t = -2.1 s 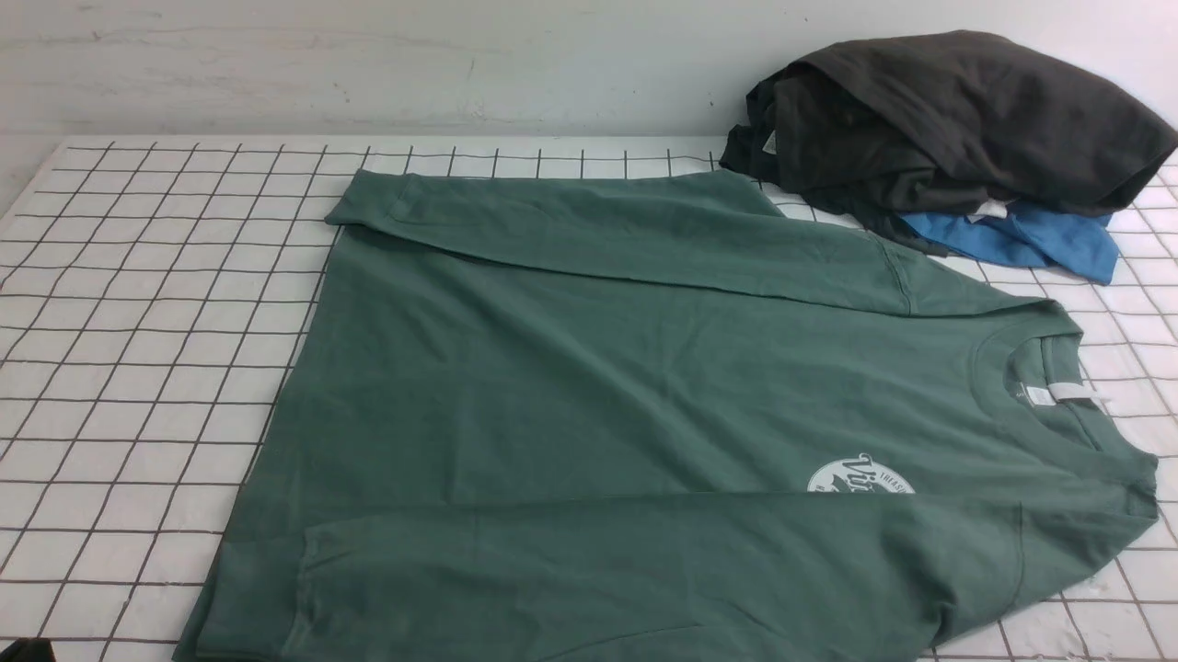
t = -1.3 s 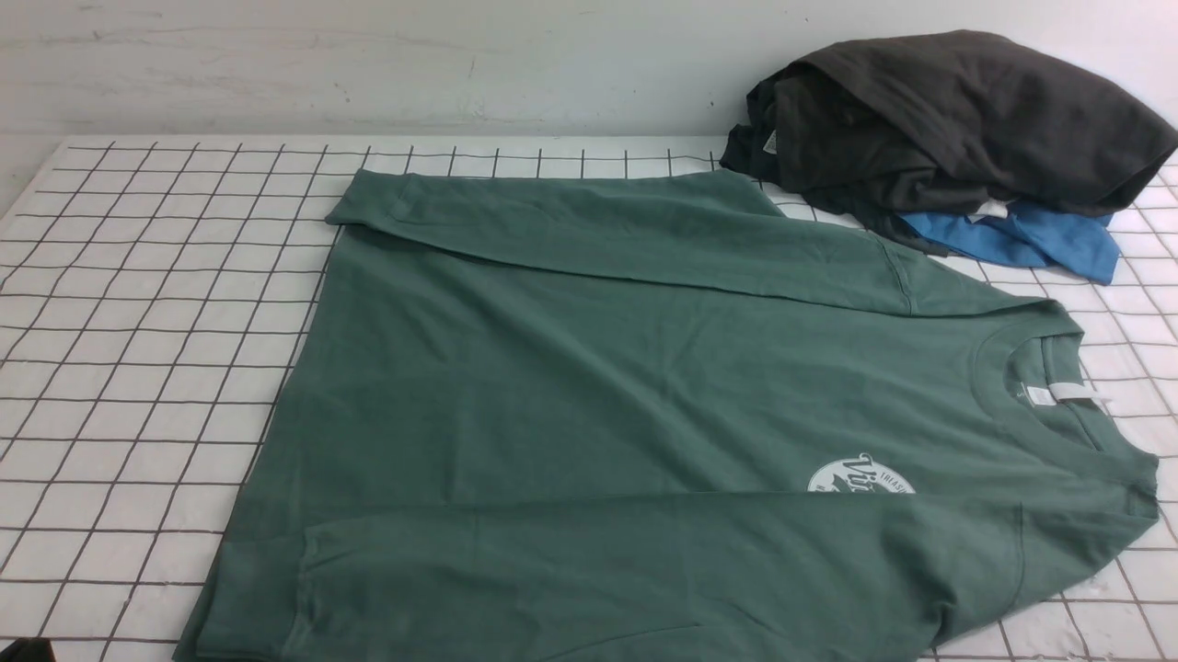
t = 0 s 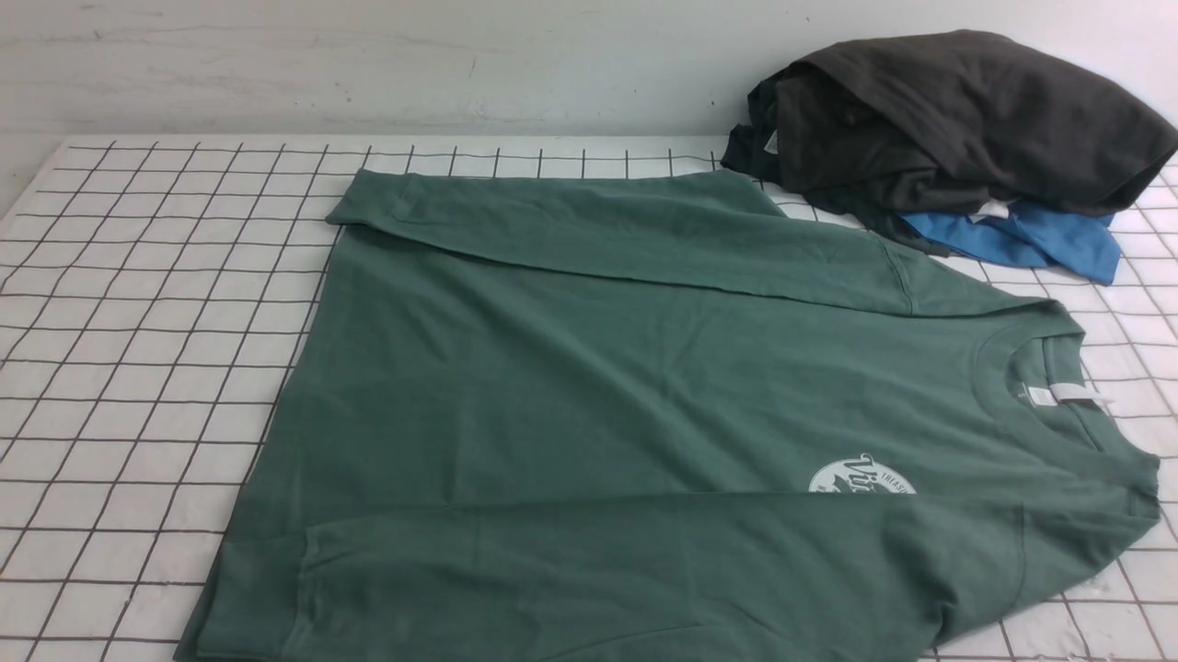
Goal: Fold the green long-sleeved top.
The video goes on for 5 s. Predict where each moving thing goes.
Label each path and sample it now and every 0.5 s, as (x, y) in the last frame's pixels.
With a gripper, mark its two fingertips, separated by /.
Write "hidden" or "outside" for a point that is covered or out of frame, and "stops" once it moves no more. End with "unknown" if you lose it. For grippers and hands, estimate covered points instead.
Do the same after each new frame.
robot's left gripper: outside (87, 482)/(88, 482) (209, 546)/(261, 548) (245, 557)/(254, 557) (261, 225)/(265, 226) (332, 189)/(389, 197) (323, 217)/(368, 213) (313, 116)/(313, 116) (303, 197)/(345, 202) (331, 212)/(357, 212) (312, 93)/(312, 93)
robot's right gripper: outside outside (994, 471)/(994, 471) (991, 474)/(991, 474) (990, 469)/(990, 469) (989, 468)/(989, 468) (980, 485)/(980, 485) (991, 484)/(991, 484) (996, 504)/(996, 504) (985, 517)/(985, 517) (990, 480)/(990, 480)

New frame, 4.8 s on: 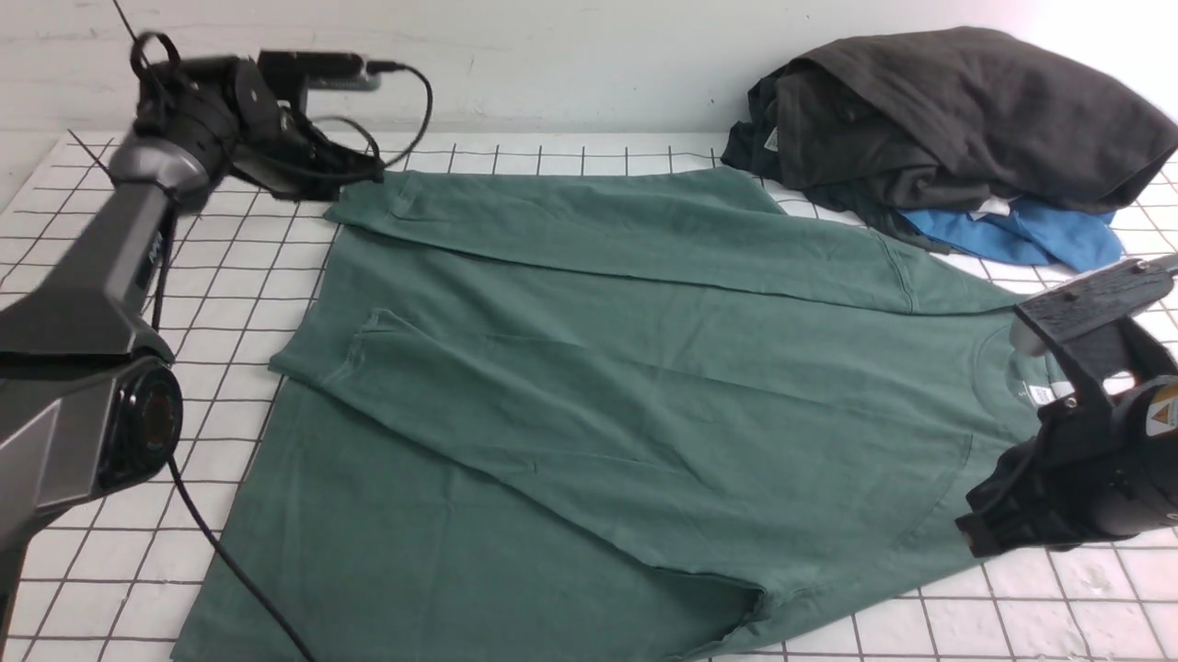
green long-sleeved top: (628, 421) (628, 421) (628, 421) (627, 421) (625, 424) (625, 430) (624, 434) (623, 435) (622, 436) (640, 426) (658, 414)
robot's left gripper: (340, 184)/(340, 185) (312, 149)/(317, 150) (317, 197)/(372, 199) (352, 207)/(358, 207) (350, 132)/(352, 133) (368, 62)/(372, 62) (305, 416)/(310, 417) (224, 391)/(293, 413) (236, 628)/outside (263, 606)/(263, 608) (246, 511)/(246, 511)
robot's right gripper: (987, 506)/(987, 506) (987, 477)/(987, 477) (982, 496)/(982, 496) (981, 495)/(981, 495) (998, 474)/(998, 474) (992, 461)/(992, 461) (982, 457)/(982, 457) (979, 461)/(979, 461) (914, 519)/(914, 519) (906, 522)/(906, 522) (993, 521)/(1000, 494)

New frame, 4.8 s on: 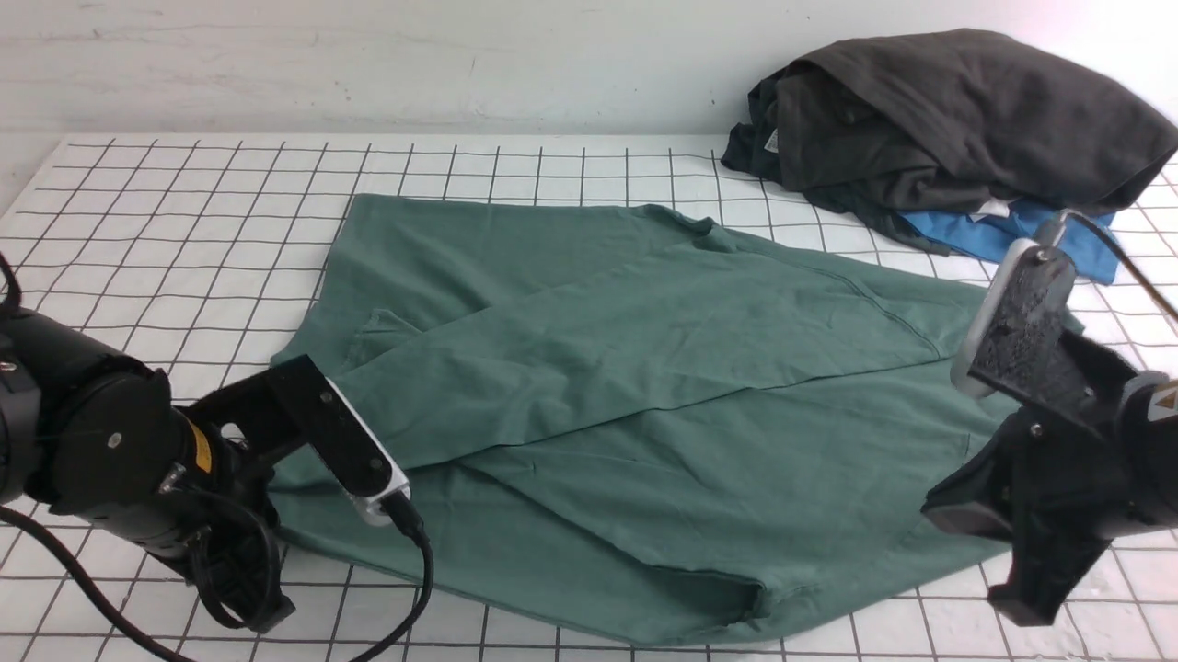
green long-sleeved top: (657, 416) (661, 410) (648, 360) (649, 314) (653, 303) stops
robot's left gripper: (256, 544)/(256, 544) (233, 499)/(233, 499) (231, 431)/(231, 431) (302, 118)/(302, 118) (318, 135)/(365, 142) (417, 136)/(434, 140) (270, 199)/(323, 208) (328, 236)/(331, 236) (340, 157)/(340, 157) (303, 189)/(347, 195) (336, 178)/(337, 178)
robot's right gripper: (938, 511)/(940, 507) (1051, 562)/(1050, 495) (1029, 459)/(1030, 457) (962, 225)/(963, 223) (904, 220)/(941, 208) (684, 263)/(684, 263) (794, 197)/(802, 196) (804, 246)/(819, 241) (804, 244)/(822, 237) (723, 224)/(762, 207) (731, 220)/(732, 220)

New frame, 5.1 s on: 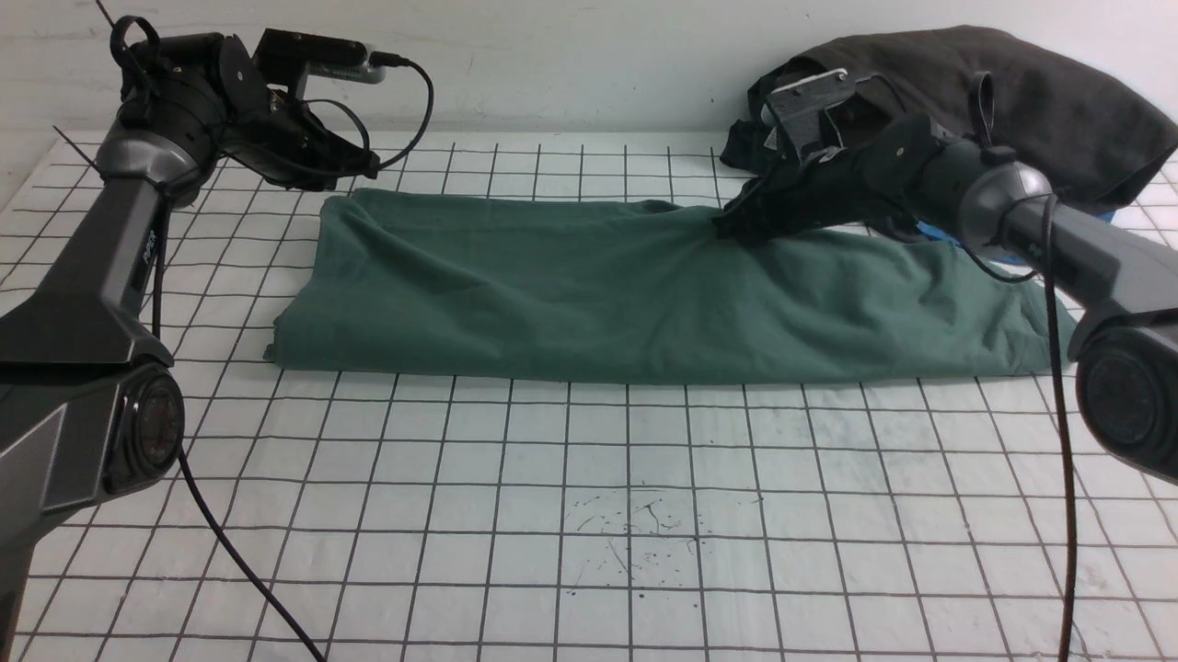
green long-sleeved top: (657, 296) (657, 296) (657, 292) (657, 288) (657, 287) (657, 287) (659, 285) (803, 266) (696, 286) (653, 294) (653, 294)
robot's left gripper: (336, 178)/(337, 178) (349, 212)/(358, 214) (352, 134)/(352, 134) (328, 161)/(367, 166) outside (219, 153)/(219, 153) (66, 283)/(66, 283) outside (58, 554)/(58, 554) (63, 554)/(63, 554) (51, 506)/(51, 506)
robot's right gripper: (731, 215)/(732, 215) (732, 217)/(732, 217) (751, 200)/(752, 200) (756, 180)/(779, 170) (966, 217)/(1012, 211) (1045, 345)/(1108, 355) (1023, 339)/(1039, 343) (1166, 89)/(1173, 88) (569, 229)/(573, 228) (483, 207)/(522, 200) (467, 281)/(471, 280)

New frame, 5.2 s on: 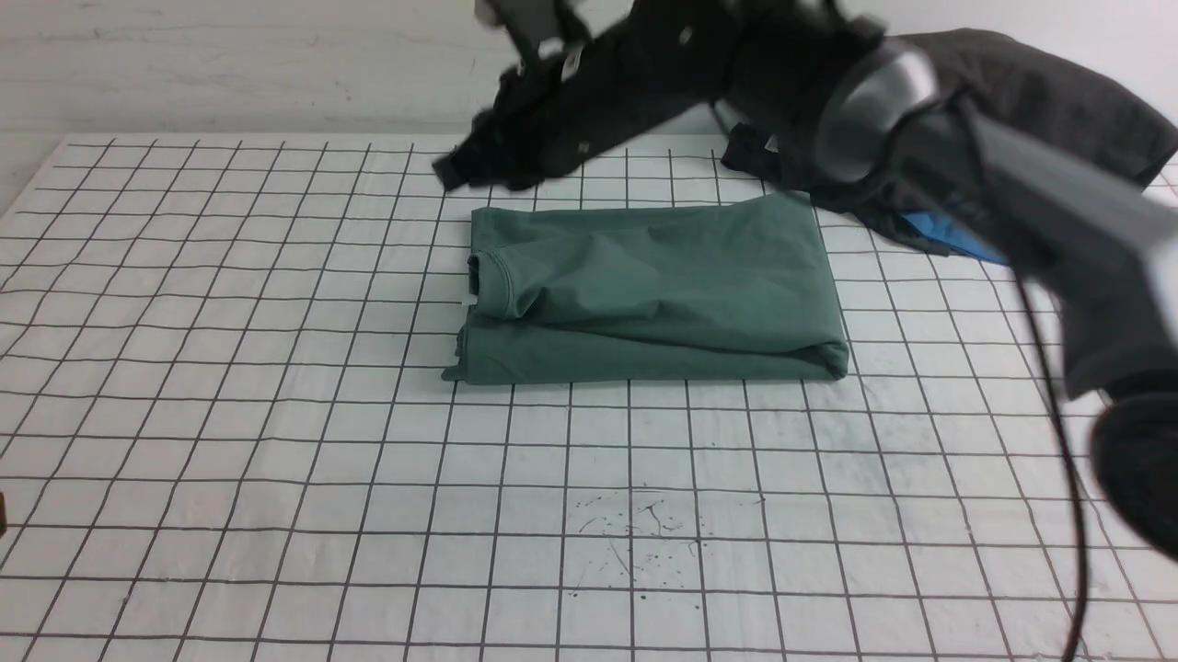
robot's right gripper: (472, 160)/(472, 160) (849, 174)/(849, 173) (1034, 487)/(1034, 487) (1110, 624)/(1110, 624) outside stops

